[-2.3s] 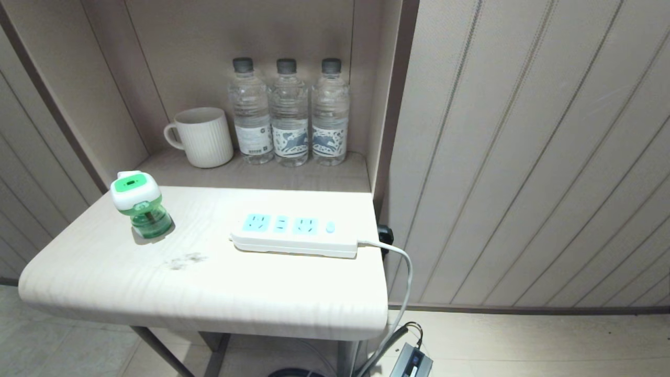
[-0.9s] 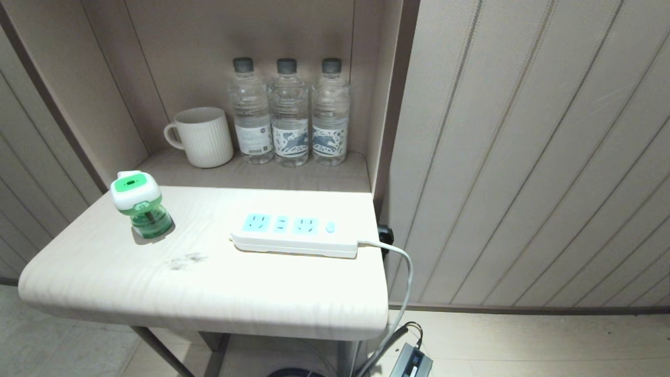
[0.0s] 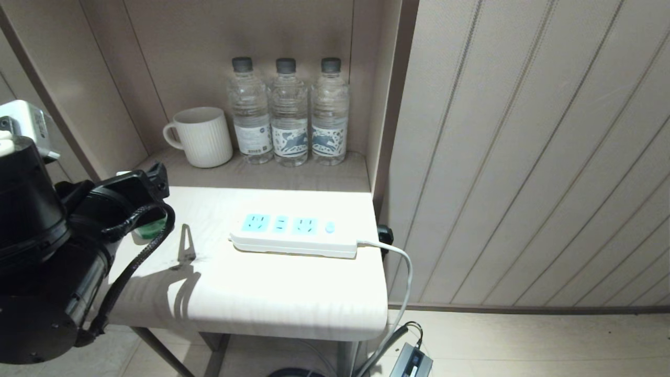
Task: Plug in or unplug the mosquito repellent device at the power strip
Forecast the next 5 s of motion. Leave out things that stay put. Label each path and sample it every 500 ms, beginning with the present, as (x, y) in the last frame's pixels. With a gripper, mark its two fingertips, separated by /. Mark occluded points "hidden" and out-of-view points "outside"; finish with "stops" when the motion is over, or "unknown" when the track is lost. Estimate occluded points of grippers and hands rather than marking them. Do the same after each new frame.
green and white mosquito repellent device: (141, 203) (141, 203) (141, 203) (145, 202) (149, 200) (154, 201) (155, 212) (152, 216) stops
robot's left gripper: (89, 187)/(162, 161) (100, 197)/(178, 173) (97, 201)/(177, 177) (118, 197)/(161, 185) (122, 193)/(164, 182) (130, 193)/(171, 190) (133, 200)/(174, 201) (130, 206)/(170, 206) (131, 208)/(171, 208) (128, 202)/(178, 203) (108, 190)/(177, 187)

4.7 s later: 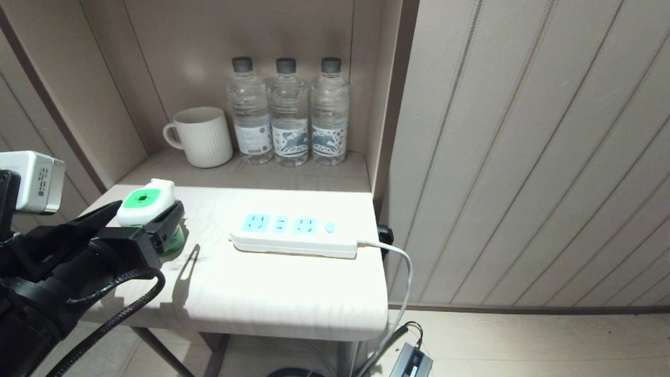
robot's left gripper: (124, 202)/(181, 202) (89, 169)/(164, 162) (76, 170)/(159, 160) (102, 180)/(182, 171) (111, 183)/(190, 173) (116, 184)/(194, 176) (117, 184)/(195, 176) (135, 182)/(177, 178) (131, 181)/(174, 176) stops

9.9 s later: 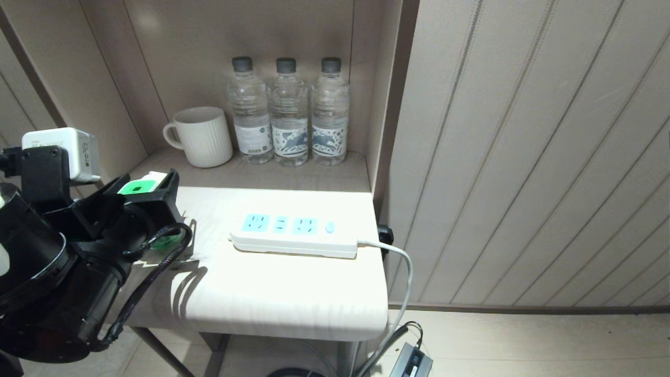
green and white mosquito repellent device: (150, 210) (150, 210) (152, 210) (153, 211) (155, 212) (156, 212) (156, 212) (156, 212) (157, 212) (161, 214) (163, 215)
robot's left gripper: (131, 175)/(174, 171) (131, 174)/(174, 170) (133, 175)/(176, 170) (135, 175)/(177, 171) (136, 176)/(178, 172) (139, 176)/(180, 172) (138, 176)/(180, 171) (138, 175)/(180, 171) (139, 177)/(181, 172) (146, 181)/(187, 177) (153, 187)/(193, 184)

